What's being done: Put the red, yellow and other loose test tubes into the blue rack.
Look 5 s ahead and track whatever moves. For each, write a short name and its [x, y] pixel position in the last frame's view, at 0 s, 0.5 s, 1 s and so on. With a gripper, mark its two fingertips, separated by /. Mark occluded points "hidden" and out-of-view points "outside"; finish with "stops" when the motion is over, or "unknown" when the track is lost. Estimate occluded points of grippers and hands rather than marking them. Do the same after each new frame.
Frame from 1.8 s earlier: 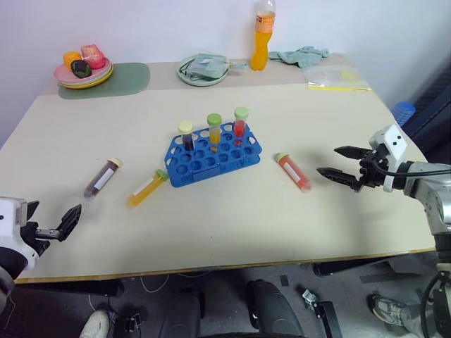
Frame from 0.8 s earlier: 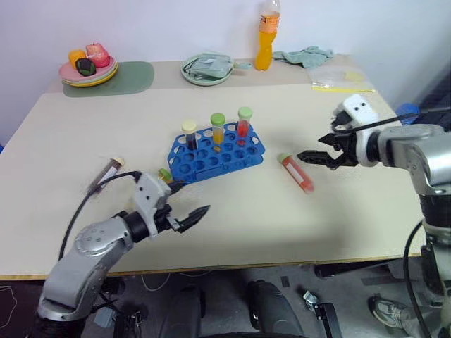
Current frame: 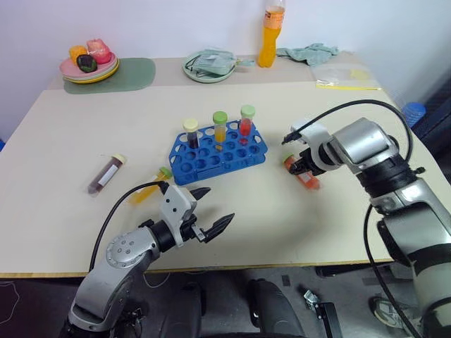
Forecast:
red test tube with light green cap: [302, 173] [259, 132] [252, 129] [249, 127] [248, 132] [249, 141] [248, 141] [248, 141] [253, 141] stops
yellow test tube with green cap: [151, 186] [145, 187] [145, 187] [145, 187] [145, 187] [146, 187] [145, 187] [144, 187] [128, 147] [190, 133] [229, 135]
dark test tube with cream cap: [107, 175] [101, 177] [101, 177] [101, 177] [100, 177] [101, 177] [99, 178] [99, 178] [104, 176] [106, 175] [108, 174]
left gripper: [211, 188]/[235, 213] [202, 181]/[227, 204] [204, 177]/[229, 200] [203, 177]/[228, 200] [200, 180]/[225, 202] [171, 168]/[196, 189] [138, 165]/[157, 179] [138, 177]/[150, 192] [126, 144]/[135, 156] [184, 133]/[196, 141] [221, 135]/[234, 142]
right gripper: [290, 171]/[302, 162] [249, 129]/[264, 123] [243, 123]/[258, 120] [240, 120]/[256, 118] [236, 122]/[255, 117] [234, 117]/[262, 105] [229, 165]/[245, 136] [220, 197]/[230, 160] [218, 202]/[228, 166] [235, 181]/[252, 155] [242, 171]/[264, 152]

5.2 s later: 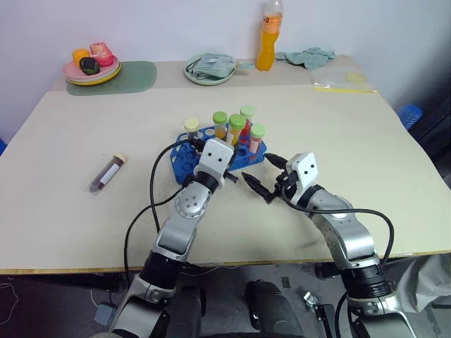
yellow test tube with green cap: [233, 137] [234, 137] [233, 137] [229, 146] [225, 148] [223, 149] [221, 148] [226, 149] stops
dark test tube with cream cap: [109, 173] [109, 173] [109, 173] [109, 173] [105, 175] [102, 176] [94, 176] [115, 104] [209, 138] [208, 143] [207, 143]
left gripper: [225, 137]/[237, 144] [226, 136]/[239, 142] [226, 137]/[239, 143] [216, 140]/[243, 149] [170, 145]/[196, 154] [103, 156]/[118, 162] [90, 168]/[102, 177] [109, 103]/[123, 113] [203, 134]/[216, 141] [202, 138]/[215, 144] [199, 139]/[213, 146]
right gripper: [242, 172]/[264, 154] [240, 173]/[262, 155] [239, 173]/[262, 155] [237, 174]/[260, 155] [228, 185]/[247, 161] [215, 200]/[229, 168] [213, 201]/[227, 168] [214, 201]/[229, 168] [226, 196]/[241, 168] stops

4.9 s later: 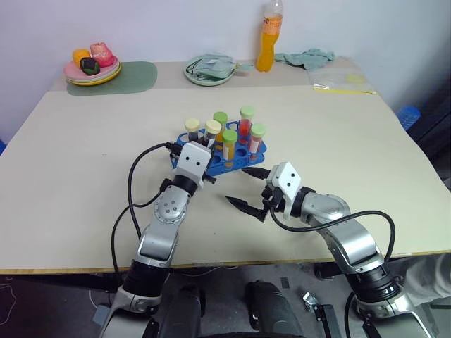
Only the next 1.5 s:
dark test tube with cream cap: [208, 142] [205, 148] [202, 153] [201, 155]
left gripper: [202, 137]/[215, 143] [185, 146]/[206, 156] [168, 154]/[196, 169] [149, 169]/[178, 186]
right gripper: [225, 196]/[241, 169] [235, 194]/[250, 166] [244, 192]/[259, 163] [260, 185]/[275, 156]

